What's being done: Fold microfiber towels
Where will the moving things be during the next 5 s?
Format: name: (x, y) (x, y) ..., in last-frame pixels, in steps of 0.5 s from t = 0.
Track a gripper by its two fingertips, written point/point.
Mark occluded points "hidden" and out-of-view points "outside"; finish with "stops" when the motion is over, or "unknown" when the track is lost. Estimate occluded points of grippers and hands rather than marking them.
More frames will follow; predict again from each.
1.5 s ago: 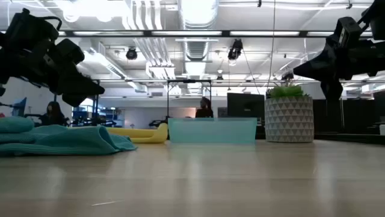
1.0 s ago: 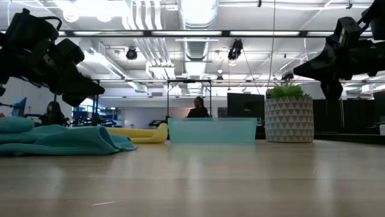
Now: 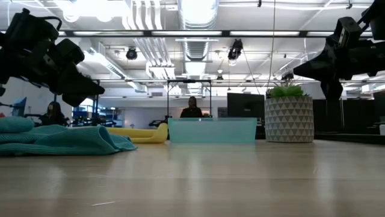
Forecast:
robot's left gripper: (101, 102)/(101, 102) (101, 102)/(101, 102) (101, 102)/(101, 102) (101, 102)/(101, 102) (102, 102)/(102, 102) (104, 3)/(104, 3) outside outside outside outside outside
robot's right gripper: (293, 73)/(293, 73) (293, 73)/(293, 73) (290, 58)/(290, 58) outside outside outside outside outside outside outside outside

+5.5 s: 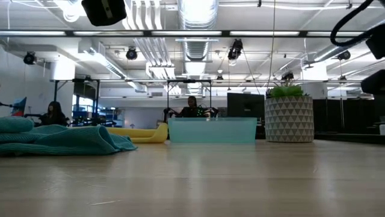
green microfiber towel: hidden hidden hidden (318, 108) (262, 98) (225, 86) (217, 82) (215, 76) (205, 63) (216, 58) (214, 60)
robot's left gripper: outside outside outside outside outside outside outside (197, 3)/outside (193, 12)/(203, 9) (197, 37)/(206, 32) (183, 60)/(192, 57)

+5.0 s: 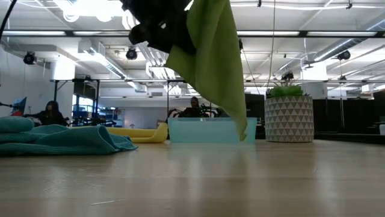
green microfiber towel: (214, 60) (209, 61) (201, 68) (193, 65) (220, 85) (225, 58) (230, 31) (238, 46) (246, 61) (206, 101) (251, 135)
robot's left gripper: (183, 60)/(192, 57) (177, 57)/(177, 57) (149, 16)/(149, 16) outside outside outside outside outside outside outside (151, 80)/(151, 80)
robot's right gripper: outside outside outside outside outside outside outside outside outside outside (362, 50)/(362, 50)

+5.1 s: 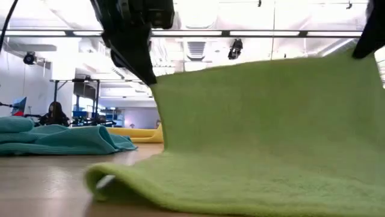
green microfiber towel: (265, 142) (259, 156) (259, 148) (265, 163) stops
robot's left gripper: (155, 86)/(155, 86) (168, 99)/(168, 99) (160, 116)/(160, 116) (154, 117)/(160, 117) (134, 86)/(125, 71) (132, 79)/(116, 57) (173, 66)/(177, 40) (178, 49)/(184, 21) (169, 52)/(172, 24) (165, 56)/(168, 30) (161, 62)/(165, 36)
robot's right gripper: (351, 62)/(351, 62) (321, 93)/(321, 93) (305, 104)/(305, 104) (288, 88)/(293, 87) outside outside outside outside outside outside outside

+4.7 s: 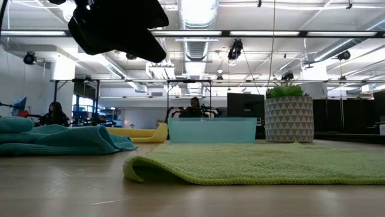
robot's left gripper: (165, 57)/(168, 31) (160, 63)/(164, 37) (160, 63)/(165, 38) (160, 63)/(164, 38) (159, 65)/(162, 41) (159, 65)/(163, 41) (159, 65)/(163, 41) (155, 67)/(158, 44) stops

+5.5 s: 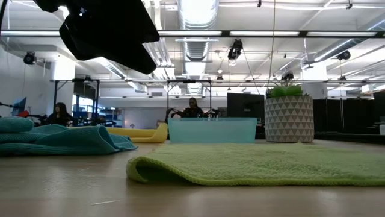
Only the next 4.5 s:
green microfiber towel: (266, 163) (266, 163) (264, 164) (261, 162) (259, 158) (247, 131) (243, 125) (242, 124) (247, 138) (249, 141)
robot's left gripper: (155, 68)/(158, 45) (138, 69)/(126, 44) (149, 130)/(141, 124) (135, 168)/(128, 178) (130, 147)/(130, 147) (104, 105)/(104, 105) (93, 85)/(92, 85) (127, 93)/(127, 93) (152, 107)/(152, 107) (152, 123)/(152, 123)
robot's right gripper: outside outside outside outside outside outside outside outside (368, 127)/(368, 127) (334, 122)/(334, 122)

